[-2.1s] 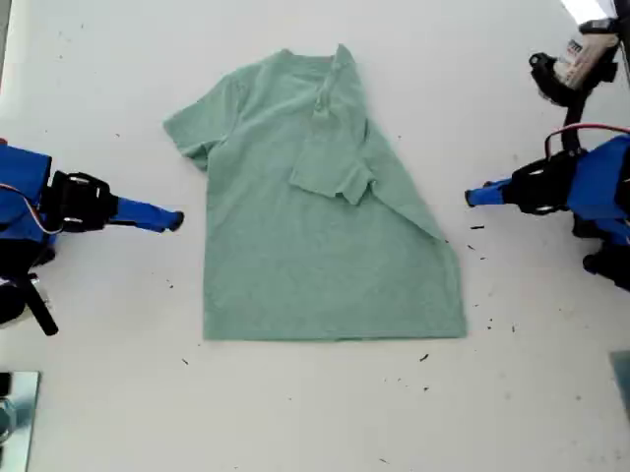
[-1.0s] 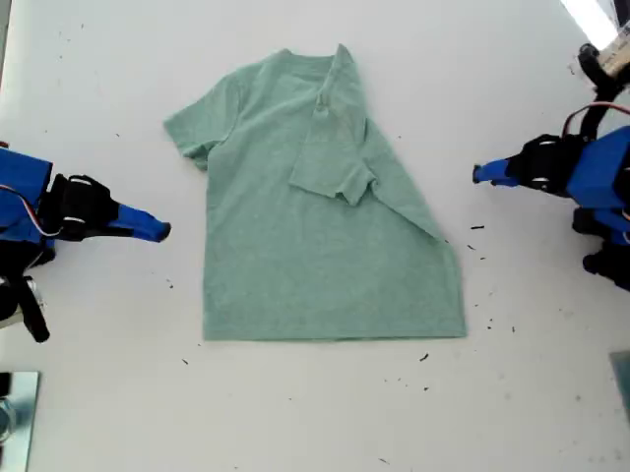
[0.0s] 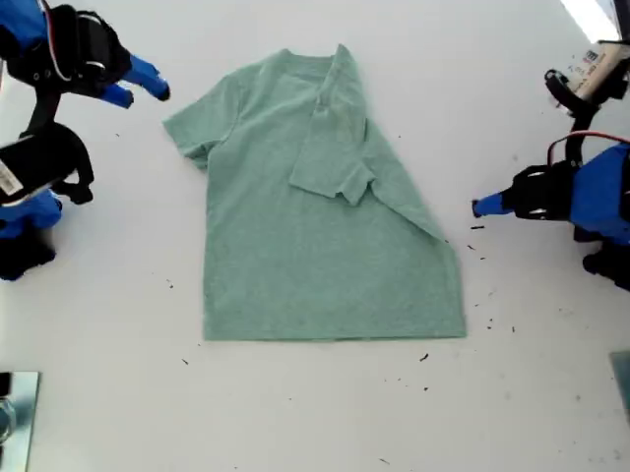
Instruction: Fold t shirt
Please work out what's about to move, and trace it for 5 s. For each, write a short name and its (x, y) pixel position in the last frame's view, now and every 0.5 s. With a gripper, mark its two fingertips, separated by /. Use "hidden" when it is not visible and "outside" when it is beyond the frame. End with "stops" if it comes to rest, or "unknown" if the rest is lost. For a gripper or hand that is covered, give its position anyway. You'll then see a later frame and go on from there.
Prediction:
green t-shirt: (311, 211) (309, 210) (307, 209) (306, 209) (313, 213) (320, 223) stops
robot's left gripper: (145, 102)/(164, 98) (156, 100)/(191, 94) (170, 136)/(197, 132) (188, 130)/(188, 130) (237, 108)/(237, 108) (307, 156)/(308, 156) (291, 113)/(315, 114) (159, 187)/(159, 187) (162, 210)/(162, 210) stops
robot's right gripper: (483, 210)/(480, 209) (483, 209)/(481, 209) (483, 211)/(480, 211) (483, 213)/(480, 213) (483, 213)/(480, 213) (482, 220)/(480, 220) (482, 223)/(478, 223) (481, 223)/(479, 223) (507, 220)/(505, 221) (477, 256)/(448, 271) (460, 293)/(454, 295)

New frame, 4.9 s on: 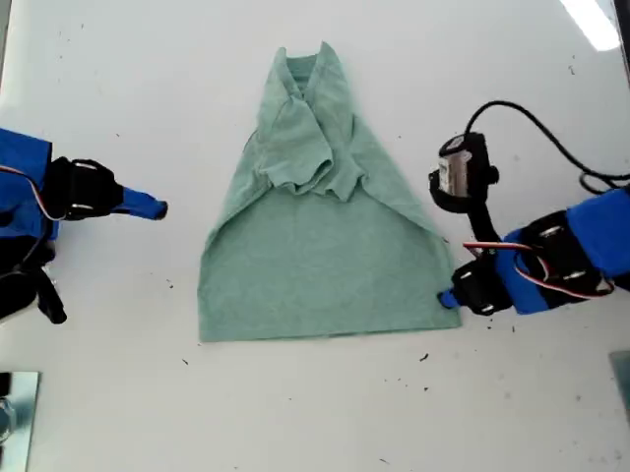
green t-shirt: (321, 225) (327, 228) (339, 230) (339, 230) (339, 230) (339, 230) (343, 231) (352, 233) (353, 235) (331, 230) (331, 232)
robot's right gripper: (460, 290)/(449, 295) (465, 295)/(462, 297) (468, 283)/(465, 285) (466, 284)/(463, 286) (504, 269)/(479, 281) (499, 266)/(475, 276) (495, 276)/(464, 289) (478, 286)/(475, 287) (482, 279)/(480, 280) (368, 316)/(355, 330) (433, 275)/(403, 301)

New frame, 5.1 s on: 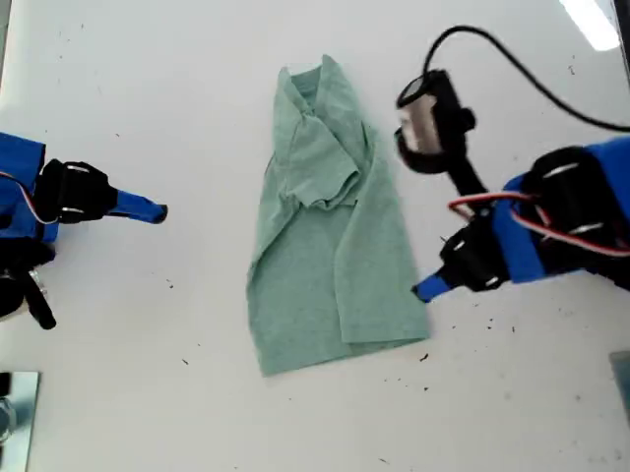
green t-shirt: (331, 232) (331, 232) (331, 232) (331, 232) (331, 232) (326, 232) (287, 247) (298, 237) (302, 232) stops
robot's left gripper: (161, 216)/(161, 216) (161, 217)/(161, 217) (151, 268)/(151, 268) (190, 315)/(218, 322) (234, 316)/(261, 324) (244, 317)/(246, 317) (195, 298)/(195, 298) (276, 299)/(276, 299) (327, 307)/(345, 318) (192, 245)/(199, 246) (146, 258)/(146, 258)
robot's right gripper: (451, 262)/(421, 286) (500, 229)/(485, 235) (502, 228)/(498, 230) (499, 228)/(496, 229) (498, 228)/(495, 230) (497, 231)/(494, 232) stops

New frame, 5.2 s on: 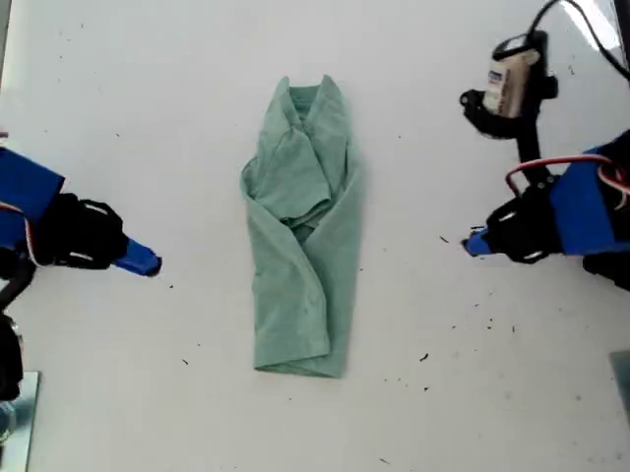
green t-shirt: (302, 232) (302, 232) (302, 232) (302, 232) (302, 230) (302, 273) (302, 264) (302, 237) (303, 227) stops
robot's left gripper: (150, 268)/(150, 268) (243, 332)/(257, 340) (246, 331)/(275, 348) (253, 332)/(281, 348) (273, 338)/(273, 338) (279, 376)/(279, 376) (274, 421)/(274, 422) (304, 244)/(305, 245) (251, 126)/(281, 127) (188, 167)/(201, 166) (171, 224)/(178, 221)
robot's right gripper: (478, 238)/(476, 240) (361, 306)/(344, 325) (346, 321)/(319, 348) (355, 335)/(323, 361) (344, 341)/(334, 349) (347, 374)/(344, 379) (339, 388)/(337, 394) (323, 210)/(320, 213) (387, 112)/(350, 123) (497, 156)/(468, 157) (481, 203)/(462, 201)

